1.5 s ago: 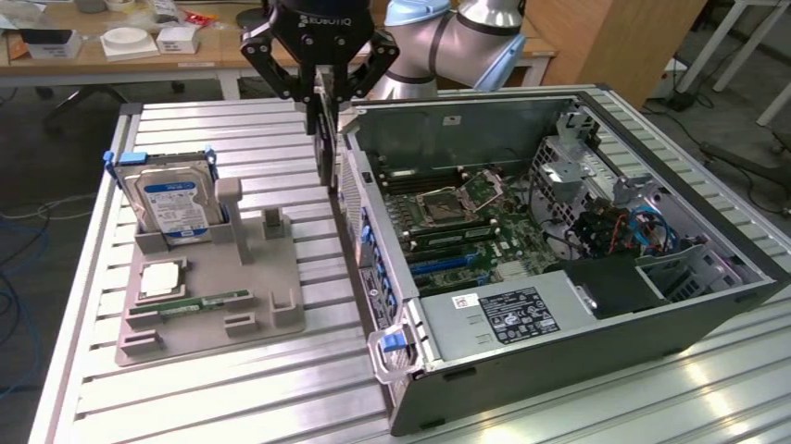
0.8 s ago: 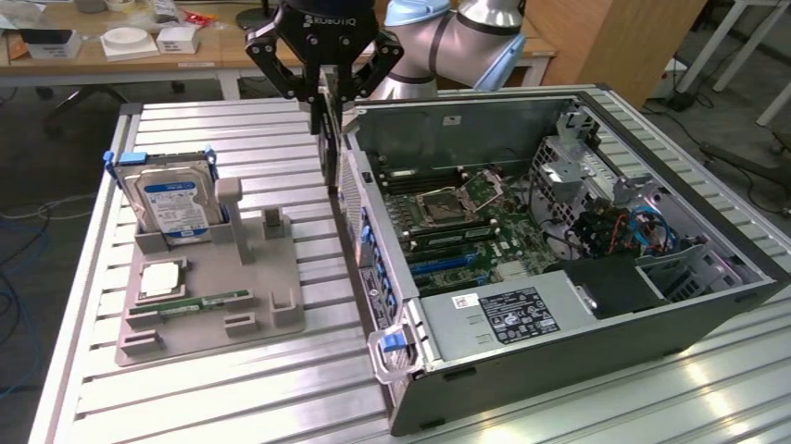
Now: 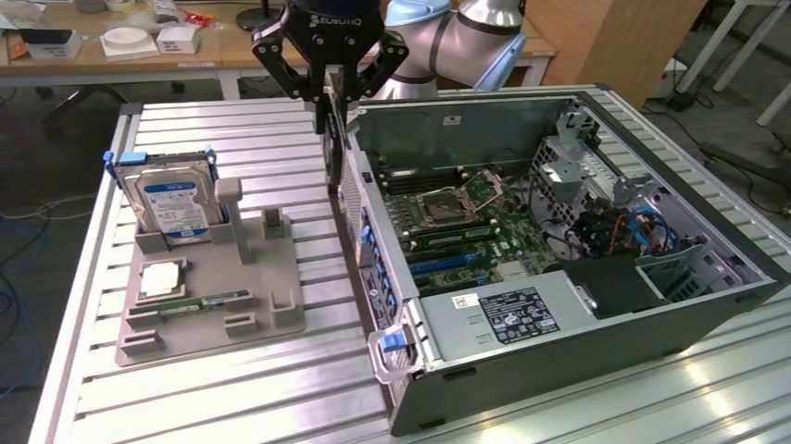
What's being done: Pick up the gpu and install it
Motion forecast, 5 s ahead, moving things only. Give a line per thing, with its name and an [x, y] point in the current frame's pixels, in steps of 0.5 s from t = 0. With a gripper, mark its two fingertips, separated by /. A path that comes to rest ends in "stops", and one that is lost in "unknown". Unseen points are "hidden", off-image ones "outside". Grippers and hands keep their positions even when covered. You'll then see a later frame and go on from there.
black graphics card: [334, 138] [337, 138] [339, 137] [342, 137] [345, 137] [347, 137] [350, 137] [352, 136] [355, 136] stops
gripper: [337, 133]/[321, 134] [340, 133]/[323, 134] [342, 133]/[326, 133] [345, 132]/[329, 133] [347, 132]/[331, 133] [350, 132]/[334, 133] [352, 132]/[336, 132] [354, 132]/[339, 132] [357, 131]/[342, 132] stops

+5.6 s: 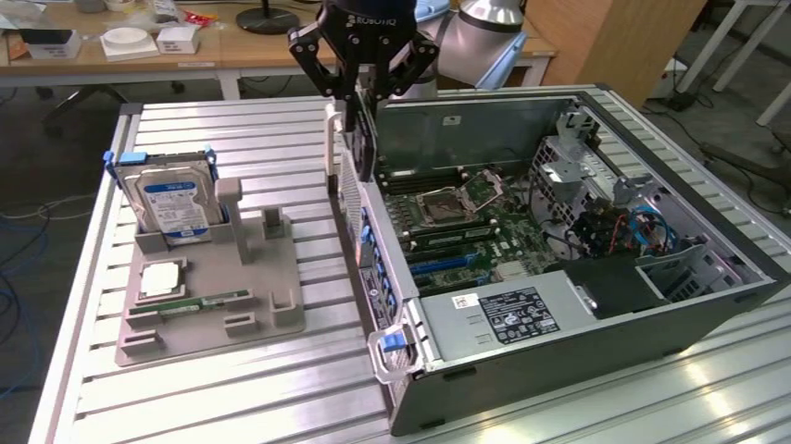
black graphics card: [363, 136] [366, 136] [369, 136] [373, 135] [375, 134] [378, 134] [381, 134] [383, 134] [386, 134] stops
gripper: [364, 131]/[349, 131] [367, 131]/[351, 131] [369, 130]/[354, 131] [372, 130]/[356, 131] [374, 130]/[359, 131] [376, 130]/[361, 130] [379, 130]/[363, 130] [381, 129]/[366, 130] [383, 129]/[368, 130] stops

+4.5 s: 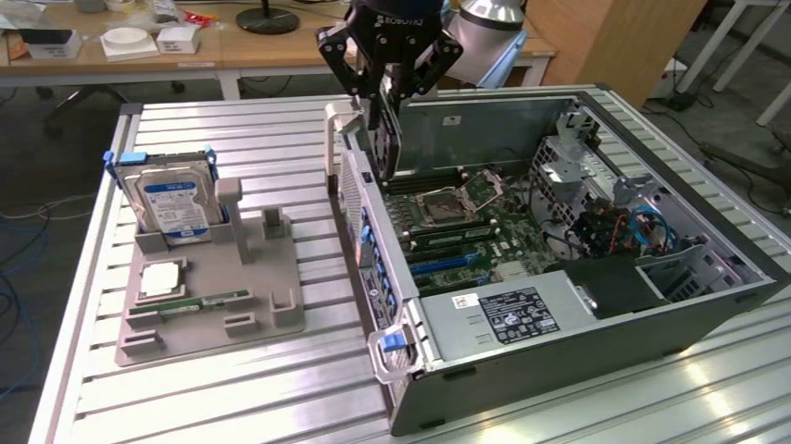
black graphics card: [388, 133] [390, 133] [392, 133] [395, 133] [397, 133] [400, 133] [402, 133] [405, 132] [408, 132] stops
gripper: [385, 129]/[370, 130] [388, 129]/[373, 129] [390, 129]/[375, 129] [392, 128]/[377, 129] [394, 128]/[379, 129] [397, 128]/[382, 129] [399, 128]/[384, 128] [402, 127]/[387, 128] [404, 127]/[389, 128] stops

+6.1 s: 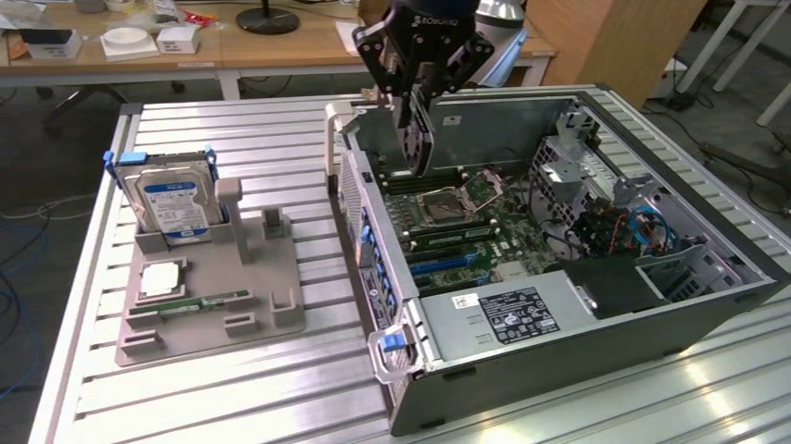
black graphics card: [418, 132] [420, 132] [422, 131] [424, 131] [427, 131] [430, 131] [433, 131] [435, 131] [437, 131] stops
gripper: [414, 126]/[400, 127] [416, 126]/[402, 127] [419, 126]/[404, 127] [421, 126]/[407, 126] [423, 126]/[409, 126] [426, 125]/[411, 126] [428, 125]/[414, 126] [430, 125]/[416, 126] [433, 125]/[418, 125] stops

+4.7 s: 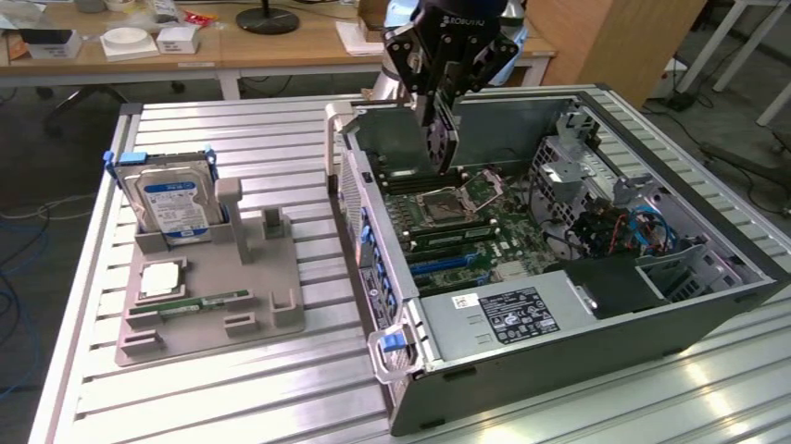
black graphics card: [441, 130] [444, 130] [446, 130] [449, 130] [451, 129] [454, 129] [456, 128] [459, 128] [461, 128] stops
gripper: [436, 124]/[422, 125] [438, 124]/[424, 125] [441, 124]/[427, 125] [443, 124]/[429, 124] [445, 124]/[431, 124] [447, 124]/[433, 124] [451, 123]/[437, 124] [454, 123]/[440, 124] [457, 123]/[443, 123] stops

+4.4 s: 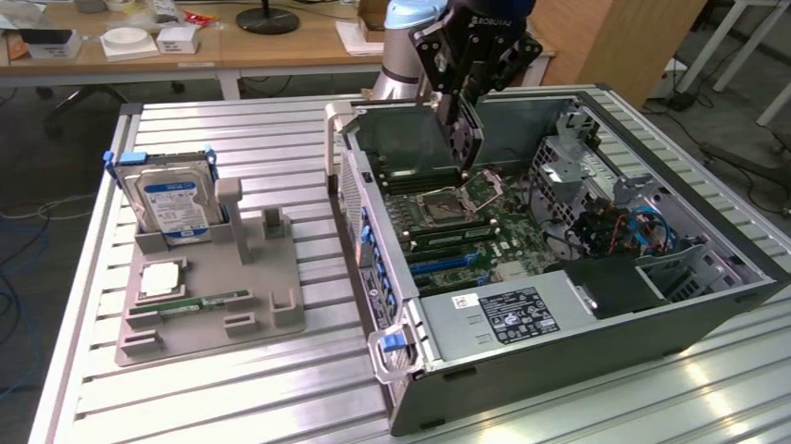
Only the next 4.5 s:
black graphics card: [463, 128] [466, 128] [468, 128] [470, 127] [473, 127] [476, 127] [478, 127] [480, 127] stops
gripper: [459, 123]/[445, 123] [461, 122]/[447, 123] [463, 122]/[450, 123] [465, 122]/[452, 123] [468, 122]/[454, 122] [470, 122]/[457, 122] [472, 121]/[459, 122] [475, 121]/[461, 122] stops

